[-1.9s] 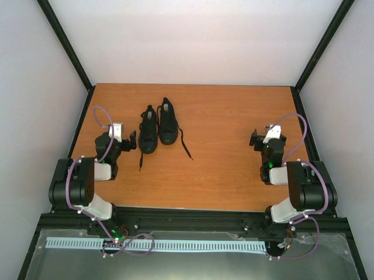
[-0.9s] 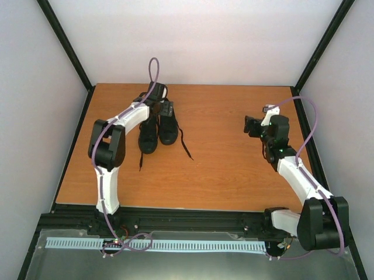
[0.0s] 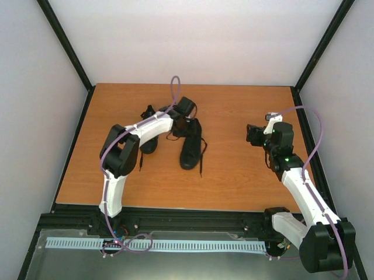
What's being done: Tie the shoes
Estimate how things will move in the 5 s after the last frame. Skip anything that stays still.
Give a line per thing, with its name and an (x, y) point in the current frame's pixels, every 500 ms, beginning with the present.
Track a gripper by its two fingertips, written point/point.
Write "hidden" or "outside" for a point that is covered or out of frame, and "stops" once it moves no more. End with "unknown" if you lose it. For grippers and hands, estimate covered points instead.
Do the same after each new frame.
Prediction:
black shoe: (192, 145) (201, 157) (202, 156) stops
black shoelace: (192, 146) (202, 154) (205, 151) (205, 150) (204, 151) (203, 152) (202, 153) (202, 150) (203, 148) (202, 147) (199, 149)
robot's left gripper: (190, 133)/(191, 133) (198, 145)/(203, 145) (189, 125)/(207, 128) (181, 120)/(187, 134) (185, 119)/(186, 133) (178, 139)/(178, 139) (187, 164)/(187, 164) (193, 169)/(193, 169) (176, 143)/(176, 143) (179, 163)/(179, 163) (180, 169)/(180, 169)
robot's right gripper: (248, 126)/(265, 128) (243, 140)/(258, 142) (220, 166)/(233, 164) (212, 177)/(223, 174) (216, 174)/(221, 173) (231, 162)/(232, 162) (218, 157)/(219, 157) (214, 155)/(214, 156) (233, 140)/(234, 140) (216, 131)/(217, 131) (180, 133)/(187, 133)

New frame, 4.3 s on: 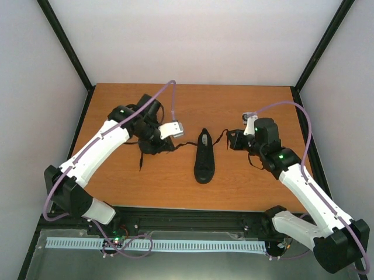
black shoelace: (203, 146) (200, 148) (196, 150) (193, 148) (191, 146) (191, 145) (191, 145) (191, 146) (191, 146) (192, 145) (194, 147)
robot's left gripper: (174, 150)/(174, 150) (180, 169)/(180, 169) (181, 160)/(181, 160) (184, 135)/(184, 135) (184, 133)/(184, 134) (185, 136)/(185, 137) (186, 135)/(186, 135) (186, 134)/(186, 134) (186, 134)/(186, 135) (182, 135)/(186, 142) (189, 145)/(191, 155)
robot's right gripper: (228, 133)/(228, 133) (190, 133)/(190, 133) (186, 135)/(200, 132) (194, 134)/(202, 130) (186, 135)/(191, 130) (186, 132)/(190, 129) (184, 134)/(188, 129) (186, 140)/(189, 137) (187, 136)/(187, 136) (191, 131)/(191, 131) (197, 132)/(198, 132)

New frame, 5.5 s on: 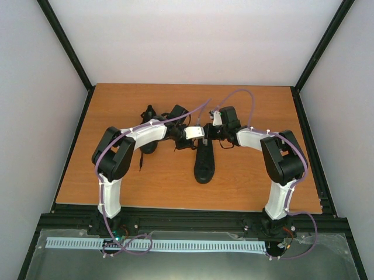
robot's left gripper: (192, 140)/(193, 147) (193, 141)/(195, 149) (194, 145)/(195, 151) (195, 146)/(195, 146) (193, 145)/(193, 146) (192, 147)/(192, 147) (192, 147)/(192, 148) (191, 147)/(191, 147) (191, 146)/(191, 147) (192, 146)/(192, 146) (189, 143)/(189, 143)
robot's right gripper: (199, 132)/(200, 132) (200, 133)/(200, 133) (200, 131)/(200, 131) (201, 133)/(201, 133) (203, 142)/(203, 142) (206, 145)/(213, 144) (200, 146)/(205, 143) (196, 145)/(201, 140) (196, 148)/(202, 142) (196, 149)/(200, 145) (199, 149)/(201, 147)

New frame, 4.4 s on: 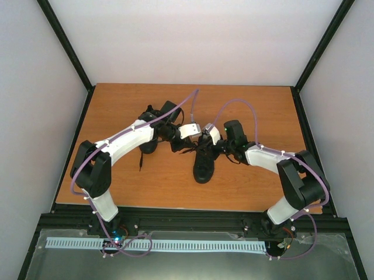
robot's right gripper: (196, 149)/(200, 145) (199, 148)/(200, 146) (196, 149)/(197, 147) (201, 154)/(206, 150) (196, 157)/(201, 154) (202, 144)/(202, 143) (200, 124)/(200, 124) (199, 123)/(200, 123) (198, 123)/(198, 123) (199, 130)/(199, 130) (200, 137)/(201, 137)

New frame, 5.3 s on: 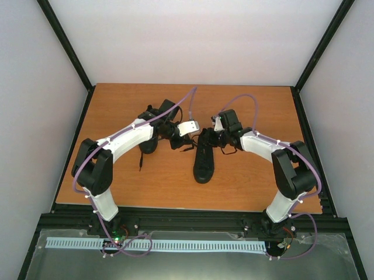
robot's right gripper: (201, 140)/(202, 140) (199, 140)/(200, 140) (199, 135)/(203, 135) (209, 135)/(215, 134) (204, 148)/(208, 147) (204, 150)/(208, 149) (205, 148)/(209, 149) (202, 153)/(206, 153) (204, 149)/(206, 149) (205, 152)/(206, 152) (211, 162)/(212, 162)

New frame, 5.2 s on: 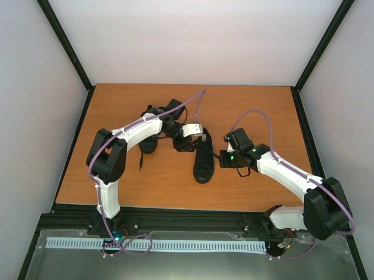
robot's left gripper: (191, 140)/(193, 151) (180, 141)/(181, 154) (179, 146)/(179, 146) (152, 138)/(152, 138) (139, 143)/(139, 143) (140, 142)/(140, 142) (139, 142)/(139, 142) (154, 147)/(154, 147) (171, 140)/(171, 140) (174, 138)/(174, 138) (174, 138)/(174, 138)
robot's right gripper: (221, 160)/(222, 160) (221, 158)/(222, 158) (227, 154)/(228, 154) (257, 157)/(257, 158) (268, 165)/(268, 165) (277, 165)/(277, 166) (277, 166)/(278, 166) (257, 154)/(258, 155) (220, 174)/(221, 174) (207, 158)/(225, 152) (195, 144)/(202, 138)

